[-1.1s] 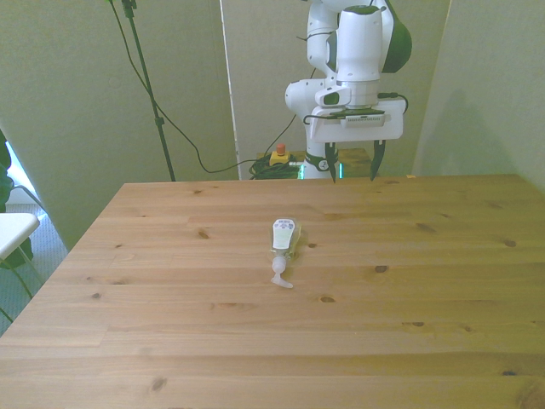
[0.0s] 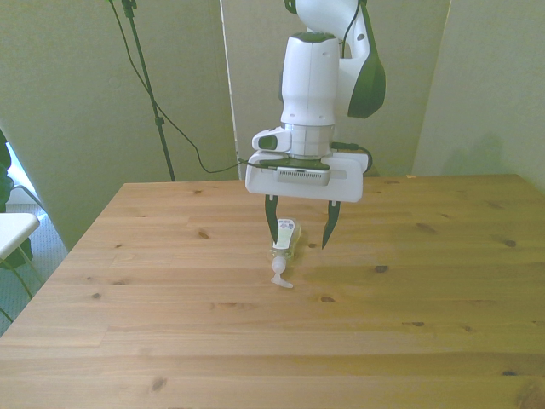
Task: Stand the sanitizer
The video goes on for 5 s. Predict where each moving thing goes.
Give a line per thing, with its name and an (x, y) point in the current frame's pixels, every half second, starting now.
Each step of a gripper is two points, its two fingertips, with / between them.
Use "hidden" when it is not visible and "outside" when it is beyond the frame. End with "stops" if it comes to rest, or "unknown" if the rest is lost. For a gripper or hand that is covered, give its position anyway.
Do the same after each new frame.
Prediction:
clear sanitizer pump bottle: (284, 247) (284, 247) (284, 247) (284, 247) (282, 247) (282, 250) (290, 251) (297, 252) (295, 259) (299, 263) (295, 260)
robot gripper: (276, 245)/(323, 249) (261, 261)/(306, 267) (251, 272)/(295, 280) (250, 275)/(287, 282) (254, 277)/(278, 280) (259, 279)/(275, 282) (269, 272)/(281, 275) (276, 248)/(290, 252) (281, 233)/(294, 238) (286, 234)/(299, 239) (279, 231)/(297, 239)

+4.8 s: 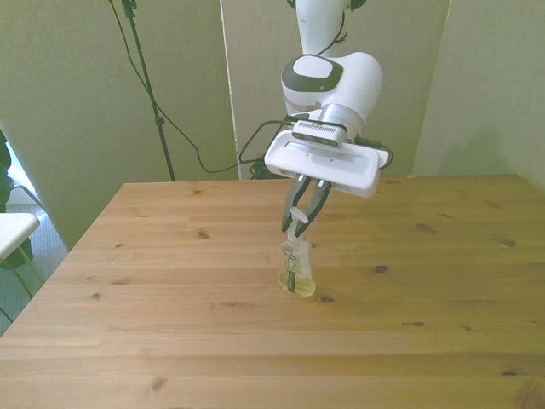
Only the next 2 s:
robot gripper: (284, 232)/(296, 237) (272, 231)/(298, 241) (278, 233)/(317, 246) (308, 237)/(351, 244) (318, 222)/(363, 226)

